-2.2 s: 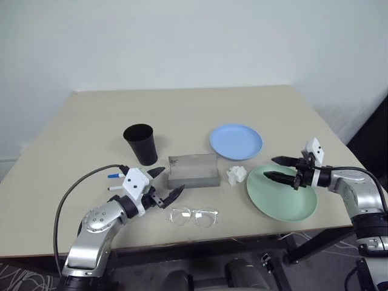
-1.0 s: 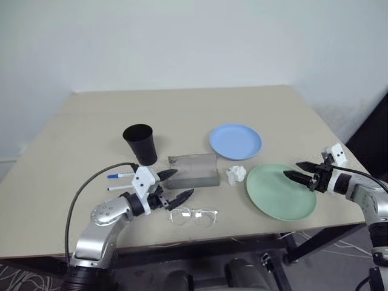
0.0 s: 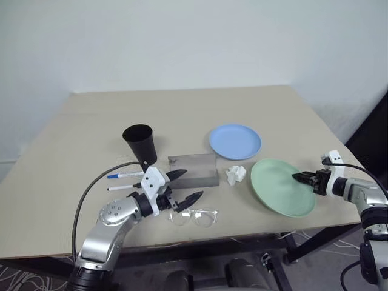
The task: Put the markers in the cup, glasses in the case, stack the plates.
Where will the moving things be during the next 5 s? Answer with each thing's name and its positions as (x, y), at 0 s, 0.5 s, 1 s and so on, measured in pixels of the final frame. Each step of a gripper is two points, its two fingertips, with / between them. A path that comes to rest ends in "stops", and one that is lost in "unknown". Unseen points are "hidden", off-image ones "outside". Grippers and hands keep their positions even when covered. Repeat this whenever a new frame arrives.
green plate: (283, 188) (272, 178) (252, 142) (240, 132) (236, 141) stops
crumpled white tissue: (236, 175) (236, 175) (245, 180) (249, 182) (249, 182) (248, 180) (247, 175) (242, 158) (240, 141) stops
left gripper: (187, 170)/(204, 192) (188, 171)/(204, 192) (187, 169)/(203, 189) (186, 167)/(202, 187) (185, 165)/(201, 185) (184, 164)/(200, 185) (185, 164)/(201, 184) (185, 164)/(200, 184) (184, 164)/(199, 186) (186, 176)/(194, 202) (194, 191)/(192, 220)
right gripper: (299, 173)/(292, 175) (291, 160)/(287, 161) (275, 129)/(272, 131) (266, 117)/(262, 119) (263, 126)/(257, 130) (255, 153)/(249, 162) (249, 170)/(244, 178) (247, 150)/(243, 153) (245, 130)/(239, 135) (240, 145)/(236, 155) (233, 166)/(231, 176)

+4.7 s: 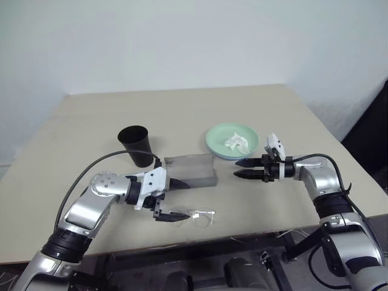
clear-framed glasses: (193, 216) (193, 216) (192, 217) (193, 211) (193, 187) (191, 161) (193, 171) (193, 176) (193, 176) (193, 176) hidden
left gripper: (190, 187)/(190, 216) (198, 194)/(193, 222) (197, 205)/(195, 219) (197, 206)/(196, 212) (195, 183)/(196, 188) (193, 158)/(194, 162) (193, 168)/(194, 172) (194, 172)/(193, 179) (197, 138)/(198, 142) (194, 147)/(194, 151) (189, 165)/(189, 170)
right gripper: (235, 163)/(233, 173) (232, 169)/(230, 178) (233, 167)/(230, 177) (233, 166)/(230, 176) (234, 164)/(230, 174) (232, 162)/(228, 171) (232, 162)/(228, 171) (232, 162)/(227, 171) (231, 162)/(226, 171) (232, 158)/(227, 168) (232, 159)/(227, 168)

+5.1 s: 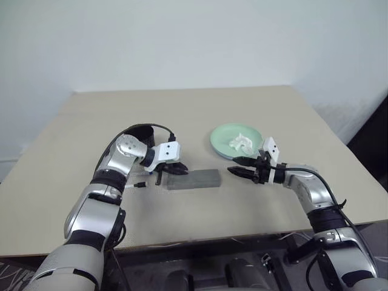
black-capped marker: (127, 187) (127, 187) (127, 187) (127, 187) (127, 187) (127, 179) (137, 126) (140, 105) hidden hidden hidden
left gripper: (188, 169)/(189, 173) (170, 173)/(170, 180) (148, 175)/(147, 186) (139, 178)/(138, 190) (140, 181)/(139, 192) (139, 174)/(139, 179) (142, 116)/(144, 120) (141, 95)/(147, 100) (139, 99)/(151, 106) (138, 104)/(155, 113) (132, 104)/(144, 124)
right gripper: (232, 159)/(227, 168) (229, 161)/(224, 170) (226, 162)/(222, 172) (225, 163)/(221, 173) (228, 164)/(223, 173) stops

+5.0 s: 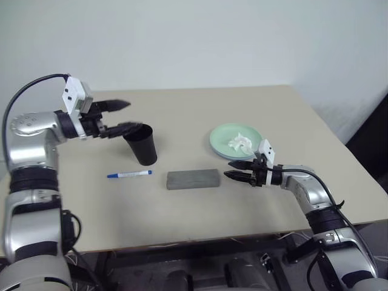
blue-capped marker: (130, 174) (130, 174) (130, 174) (130, 174) (132, 176) (132, 179) (137, 182) (148, 152) (133, 84) (140, 111) (146, 135)
left gripper: (131, 104)/(143, 125) (110, 159)/(113, 178) (129, 163)/(132, 181) (132, 166)/(136, 184) (135, 172)/(138, 190) (136, 171)/(139, 185) (143, 176)/(144, 182) (151, 144)/(153, 149) (132, 76)/(137, 79) (139, 102)/(143, 105) (137, 105)/(149, 109)

